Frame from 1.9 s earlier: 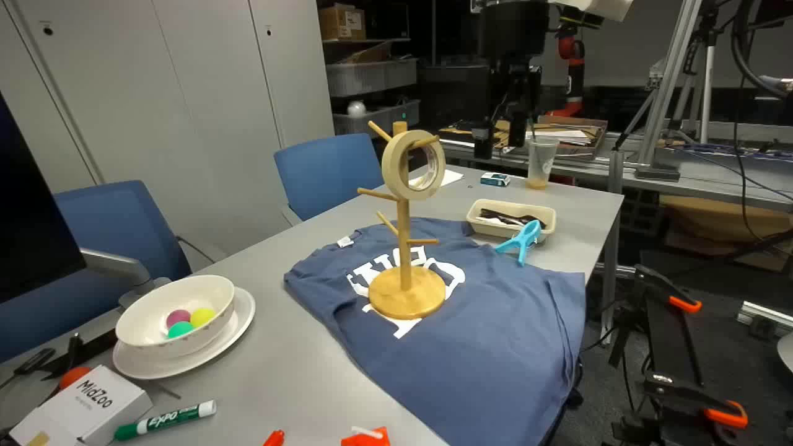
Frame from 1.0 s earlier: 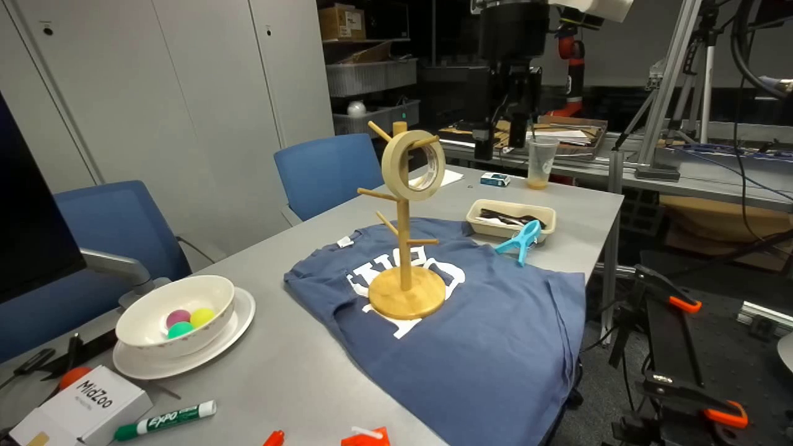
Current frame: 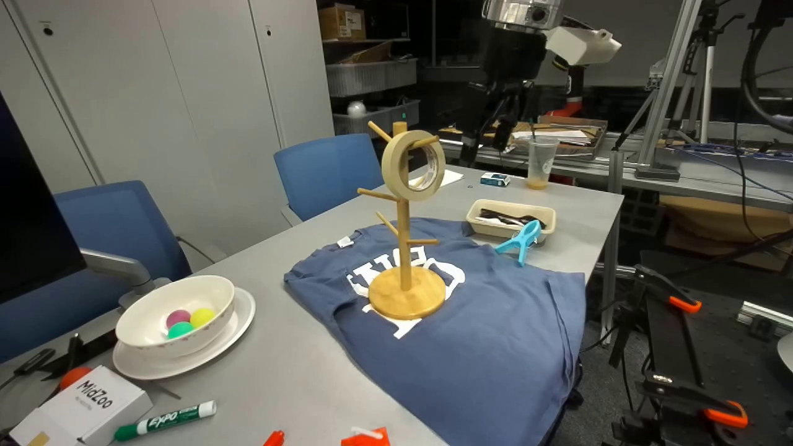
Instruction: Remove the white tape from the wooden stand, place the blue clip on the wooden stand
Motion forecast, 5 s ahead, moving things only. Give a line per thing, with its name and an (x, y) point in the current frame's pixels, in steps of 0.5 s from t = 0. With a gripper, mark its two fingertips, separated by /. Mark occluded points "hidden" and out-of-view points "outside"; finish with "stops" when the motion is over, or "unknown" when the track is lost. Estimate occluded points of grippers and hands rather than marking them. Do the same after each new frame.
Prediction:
white masking tape roll: (413, 165) (413, 165) (413, 165) (413, 165) (413, 165) (413, 164) (415, 158) (426, 144) (454, 153) (489, 186) (493, 206)
gripper: (497, 148)/(468, 160) (485, 142)/(457, 151) (484, 146)/(455, 155) (469, 152)/(441, 160) (453, 161)/(432, 167) (440, 166)/(433, 168) (439, 163)/(433, 165) (453, 146)/(447, 148) (471, 150)/(466, 152) (517, 174)/(513, 179) (516, 195)/(511, 200)

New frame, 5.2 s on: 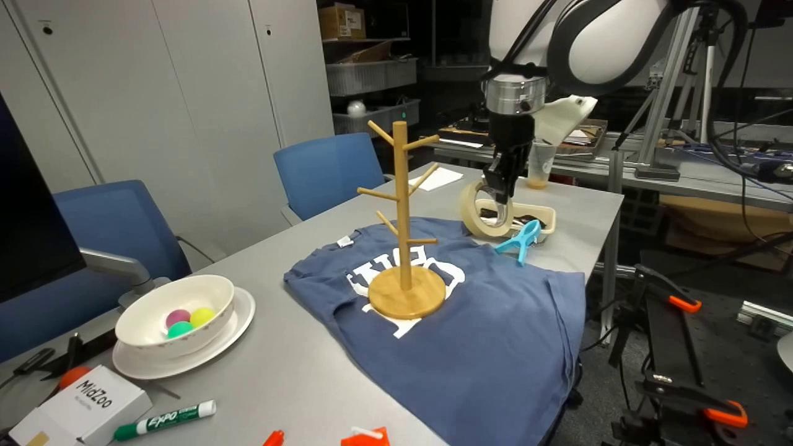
white masking tape roll: (487, 211) (478, 219) (480, 230) (476, 258) stops
gripper: (507, 195)/(502, 201) (497, 204)/(492, 210) (498, 215)/(493, 221) (501, 208)/(486, 227) (511, 200)/(499, 227) (528, 199)/(531, 224) (528, 201)/(534, 225) (525, 211)/(542, 224) (515, 223)/(531, 235) (506, 228)/(522, 241) (510, 226)/(528, 238)

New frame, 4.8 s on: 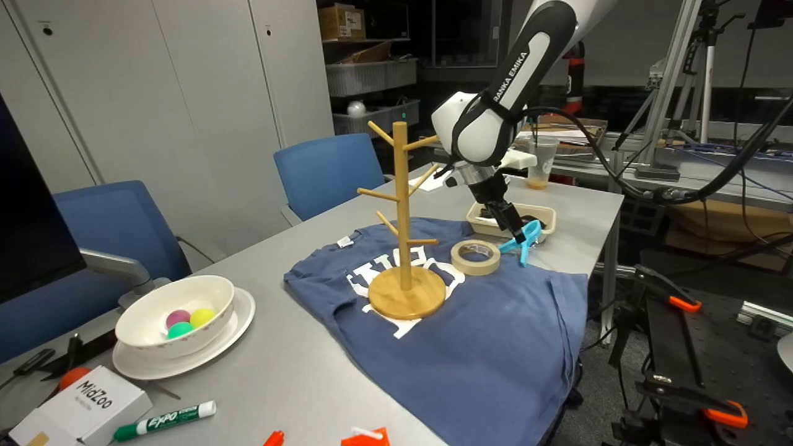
gripper: (507, 228)/(522, 240) (513, 225)/(533, 236) (519, 225)/(541, 234) (518, 223)/(540, 233) (518, 223)/(540, 234) (501, 223)/(527, 235) (504, 232)/(531, 244) (514, 238)/(537, 249) (525, 246)/(534, 251) (539, 248)/(540, 248) (547, 239)/(548, 240)

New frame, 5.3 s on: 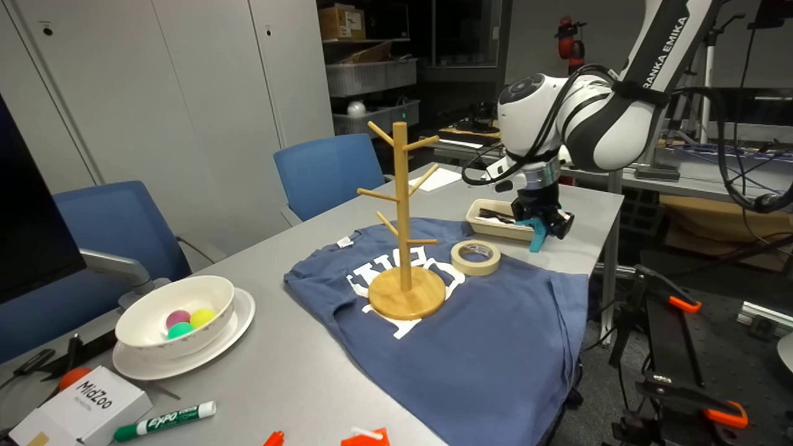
blue plastic clip: (538, 228) (520, 222) (515, 211) (517, 191) (512, 183) (507, 182) (505, 181) (496, 173) (473, 171) (468, 178) (466, 185)
gripper: (544, 237)/(546, 237) (524, 232)/(526, 233) (516, 220)/(518, 221) (515, 200)/(517, 201) (507, 191)/(509, 191) (502, 194)/(504, 194) (500, 191)/(503, 192) (490, 180)/(492, 181) (471, 175)/(473, 176) (462, 186)/(465, 187) (465, 189)/(468, 189)

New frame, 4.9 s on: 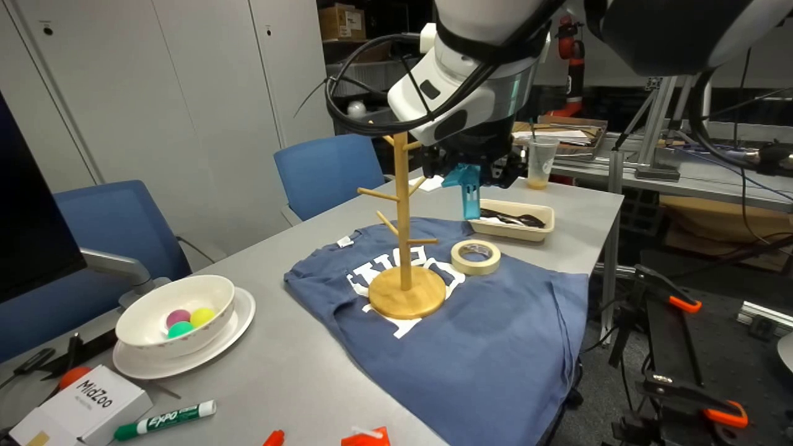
blue plastic clip: (466, 185) (466, 185) (455, 171) (443, 157) (445, 166) (448, 179) (446, 173) (442, 167) stops
gripper: (465, 189)/(468, 189) (465, 189)/(468, 189) (463, 186)/(466, 186) (448, 160)/(451, 161) (451, 184)/(454, 185) (457, 185)/(459, 185) (454, 179)/(456, 179) (451, 174)/(453, 174) stops

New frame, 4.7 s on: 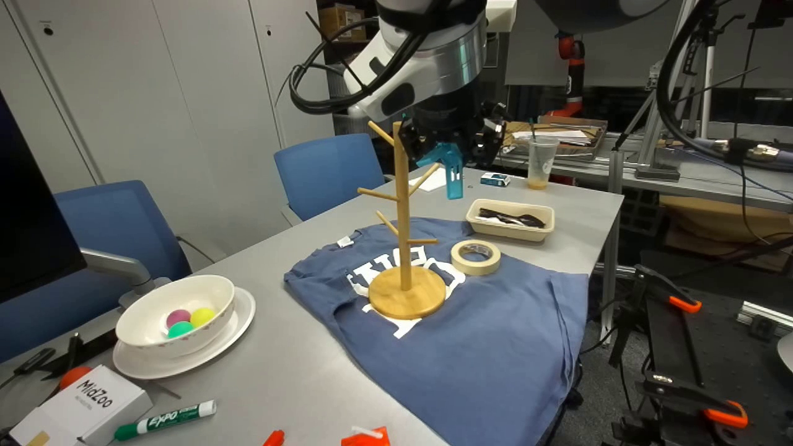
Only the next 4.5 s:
blue plastic clip: (444, 162) (444, 162) (444, 162) (437, 166) (431, 171) (426, 176) (422, 179) (413, 178) stops
gripper: (453, 169)/(456, 169) (454, 170)/(456, 170) (453, 170)/(456, 170) (452, 177)/(454, 177) (440, 174)/(443, 175) (439, 184)/(442, 184) (426, 183)/(441, 185) (411, 183)/(454, 188) (402, 178)/(456, 183) (408, 148)/(469, 154)

